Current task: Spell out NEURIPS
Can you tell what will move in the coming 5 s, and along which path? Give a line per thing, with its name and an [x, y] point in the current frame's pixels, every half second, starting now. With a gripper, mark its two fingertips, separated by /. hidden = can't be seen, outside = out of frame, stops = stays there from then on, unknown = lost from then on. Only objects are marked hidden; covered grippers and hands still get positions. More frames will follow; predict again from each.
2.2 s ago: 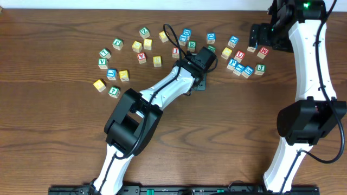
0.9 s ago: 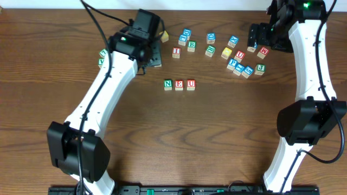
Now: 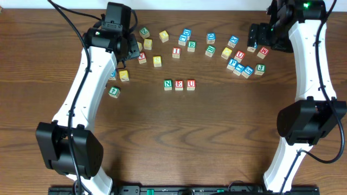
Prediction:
robot's right gripper: [249, 43]/[276, 48] [249, 43]/[276, 48] [249, 43]/[276, 48] [249, 43]/[276, 48] [249, 43]/[276, 48] [249, 43]/[276, 48] [249, 43]/[276, 48] [249, 43]/[276, 48] [249, 42]/[276, 47] [246, 40]/[273, 45] [243, 39]/[270, 43]

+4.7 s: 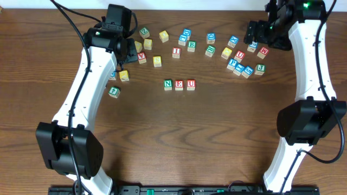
robot's left gripper: [117, 56]/[130, 54] [118, 53]/[131, 51] [113, 52]/[126, 48] [107, 52]/[120, 48] [109, 48]/[122, 43] [114, 50]/[126, 45] [114, 52]/[126, 47] [114, 53]/[126, 48] [114, 55]/[126, 51] stops
robot's right gripper: [245, 40]/[272, 45] [237, 39]/[263, 42] [226, 37]/[251, 38] [217, 38]/[241, 38] [216, 38]/[239, 38] [218, 38]/[241, 39] [207, 31]/[227, 33] [205, 31]/[218, 34] [206, 44]/[210, 45] stops

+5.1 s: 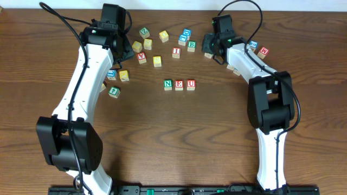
green R letter block: [209, 53] [208, 60] [209, 69] [209, 69] hidden hidden hidden hidden [213, 58] [215, 62] [217, 65]
robot's right gripper: [206, 44]/[211, 45] [203, 56]/[208, 56] [203, 62]/[212, 62] [208, 65]/[208, 65] [207, 73]/[207, 73] [213, 68]/[213, 68] [214, 60]/[214, 60] [213, 55]/[216, 55] [211, 50]/[211, 50] [209, 57]/[209, 57] [211, 61]/[211, 61]

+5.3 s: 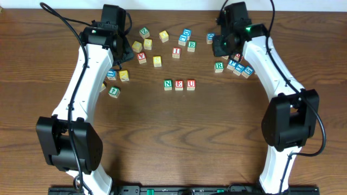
robot's left gripper: [113, 58]/[126, 54] [113, 58]/[126, 54] [113, 58]/[126, 54] [113, 58]/[126, 54] [113, 55]/[126, 51] [110, 49]/[123, 45] [110, 50]/[123, 47] stops
robot's right gripper: [218, 49]/[221, 49] [218, 57]/[226, 56] [215, 59]/[226, 59] [215, 60]/[226, 59] [216, 61]/[227, 61] [216, 62]/[227, 62] [215, 63]/[226, 63] [214, 63]/[226, 62] [214, 63]/[226, 62] [214, 64]/[226, 63] [213, 67]/[225, 66]

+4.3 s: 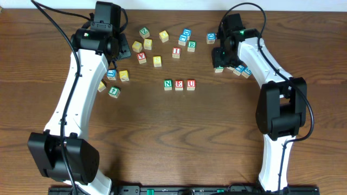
green R letter block: [219, 67] [219, 67] [219, 67] [215, 72] [208, 79] [204, 82] [201, 85] stops
robot's right gripper: [214, 63]/[226, 62] [214, 66]/[226, 65] [215, 67]/[222, 66] [216, 71]/[220, 71] [205, 79]/[210, 78] [199, 83]/[203, 83] [198, 85]/[203, 84] [196, 85]/[205, 84] [200, 75]/[208, 74] [208, 83]/[215, 82] [208, 86]/[216, 85]

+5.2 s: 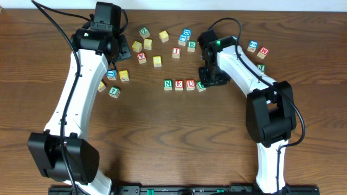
robot's left gripper: [109, 53]/[123, 50] [109, 53]/[123, 50] [109, 53]/[123, 50] [109, 53]/[123, 50] [109, 53]/[123, 50] [109, 53]/[123, 50] [109, 53]/[123, 50] [109, 53]/[123, 50] [110, 48]/[123, 45] [102, 45]/[115, 42] [90, 52]/[103, 48]
robot's right gripper: [207, 85]/[216, 84] [207, 86]/[216, 85] [204, 87]/[212, 86] [199, 87]/[205, 86] [199, 85]/[202, 85] [197, 84]/[201, 84] [202, 69]/[211, 69] [205, 59]/[215, 59] [204, 44]/[217, 42] [181, 36]/[194, 34] [172, 49]/[185, 48]

